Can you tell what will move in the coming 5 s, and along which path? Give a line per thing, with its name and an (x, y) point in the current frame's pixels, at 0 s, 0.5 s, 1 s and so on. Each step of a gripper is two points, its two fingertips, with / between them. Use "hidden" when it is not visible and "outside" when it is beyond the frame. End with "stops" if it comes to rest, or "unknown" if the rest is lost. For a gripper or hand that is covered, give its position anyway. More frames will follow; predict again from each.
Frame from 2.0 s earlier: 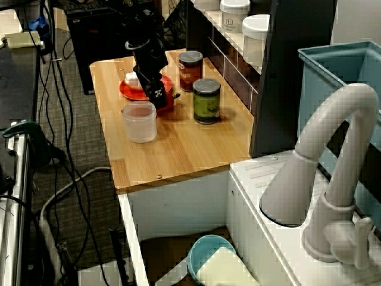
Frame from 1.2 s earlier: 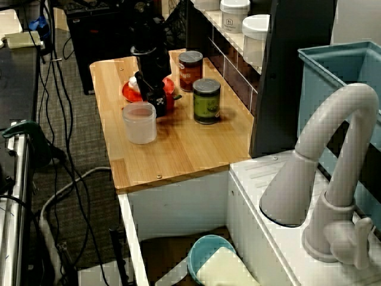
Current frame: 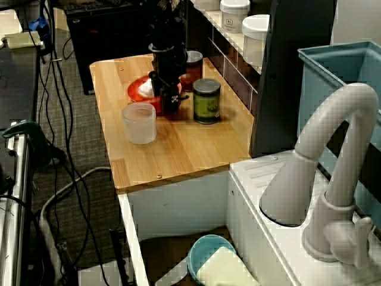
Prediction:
red chili pepper: (161, 104) (167, 82) (166, 73) (159, 65) (145, 71) (133, 83) (136, 95) (145, 108) (158, 120) (170, 142) (176, 152)
black robot gripper: (171, 112)/(161, 98) (180, 90)/(171, 77) (181, 80)/(172, 68) (171, 72)/(163, 60) (155, 80)/(148, 67) (142, 92)/(135, 78) (145, 105)/(138, 91) (155, 118)/(147, 103) (171, 130)/(162, 116) (185, 151)/(174, 136) (190, 161)/(179, 146)

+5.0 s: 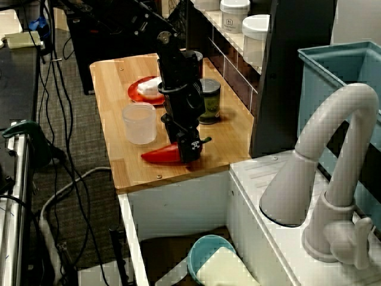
black robot gripper: (190, 161)/(179, 146) (190, 154)/(177, 140) (190, 147)/(174, 135) (183, 142)/(168, 130) (173, 138)/(159, 125) (163, 134)/(151, 121) (153, 130)/(142, 116) (143, 126)/(134, 112) (133, 122)/(125, 107) (138, 127)/(129, 112) (141, 134)/(133, 119)

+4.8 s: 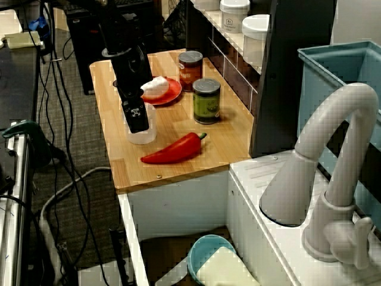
clear plastic cup: (140, 123) (140, 123) (142, 124) (142, 124) (143, 113) (152, 97) (161, 78) (167, 59) (165, 43) (161, 34) (158, 34)
black robot gripper: (140, 131)/(131, 116) (144, 138)/(135, 122) (145, 136)/(138, 124) (145, 134)/(138, 123) (146, 120)/(140, 110) (156, 102)/(149, 92) (166, 81)/(159, 72) (173, 60)/(165, 51) (171, 43)/(163, 35) (167, 34)/(160, 27) (163, 33)/(157, 27)

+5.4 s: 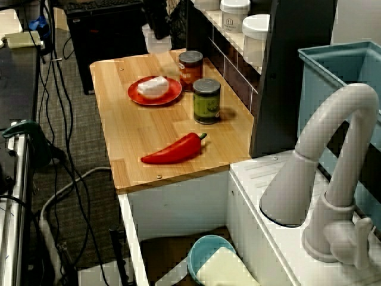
clear plastic cup: (157, 39) (161, 43) (164, 50) (166, 57) stops
black robot gripper: (163, 38)/(155, 32) (166, 44)/(159, 37) (171, 52)/(162, 44) (176, 53)/(162, 46) (179, 49)/(163, 43) (175, 48)/(160, 41) (169, 50)/(155, 45) (167, 59)/(153, 53) (171, 72)/(157, 65) (172, 70)/(158, 62) (167, 67)/(152, 60)

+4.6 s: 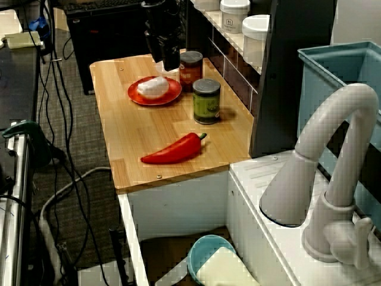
red plate: (155, 91) (155, 91) (155, 91) (155, 91) (155, 91) (155, 91) (155, 91) (155, 95) (156, 100) (157, 102) (157, 103)
white toy food piece: (154, 88) (154, 88) (154, 88) (154, 88) (154, 88) (155, 89) (156, 91) (157, 95) (159, 101) (160, 103) (161, 104)
black robot gripper: (172, 70)/(158, 62) (165, 68)/(151, 61) (155, 72)/(145, 66) (149, 71)/(143, 67) (149, 76)/(145, 72) (151, 80)/(147, 76) (153, 84)/(148, 80) (154, 90)/(149, 86) (155, 95)/(150, 91) (157, 97)/(152, 93) (153, 99)/(148, 96)

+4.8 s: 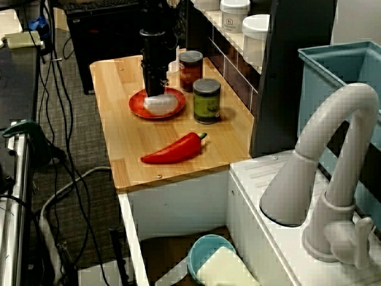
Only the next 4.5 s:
black robot gripper: (157, 97)/(152, 93) (147, 104)/(142, 100) (139, 110)/(134, 105) (135, 114)/(130, 110) (136, 115)/(129, 109) (144, 109)/(133, 101) (153, 106)/(137, 96) (160, 115)/(144, 104) (163, 116)/(149, 106) (165, 116)/(151, 107)

